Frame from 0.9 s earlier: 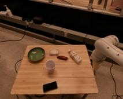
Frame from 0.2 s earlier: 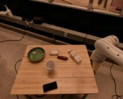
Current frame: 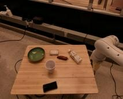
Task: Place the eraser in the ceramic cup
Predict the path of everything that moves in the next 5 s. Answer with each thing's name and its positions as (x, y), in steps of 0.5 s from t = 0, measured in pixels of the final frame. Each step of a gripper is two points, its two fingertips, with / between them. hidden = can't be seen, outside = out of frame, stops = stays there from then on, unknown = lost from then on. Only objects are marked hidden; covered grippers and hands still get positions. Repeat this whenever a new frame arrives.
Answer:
robot's right gripper: (95, 71)/(92, 59) (95, 71)/(92, 59) (95, 71)/(92, 59) (93, 71)/(90, 59) (82, 71)/(79, 59) (79, 71)/(76, 59) (70, 79)/(66, 66) (68, 84)/(65, 72) (63, 86)/(60, 74) (61, 90)/(57, 78) (59, 89)/(56, 78)

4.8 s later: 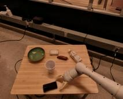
black eraser: (50, 87) (50, 87) (51, 86) (52, 85) (53, 84) (63, 79) (69, 72) (67, 65) (59, 62) (54, 63) (52, 62)
robot's right gripper: (60, 89)/(56, 78) (58, 89)/(55, 78) (57, 90)/(54, 79) (55, 86)/(54, 82) (58, 85)/(56, 81) (70, 79)/(69, 75) (76, 74)/(75, 70) (74, 65)/(74, 61) (65, 63)/(65, 59) (60, 64)/(60, 60) (58, 64)/(58, 59)

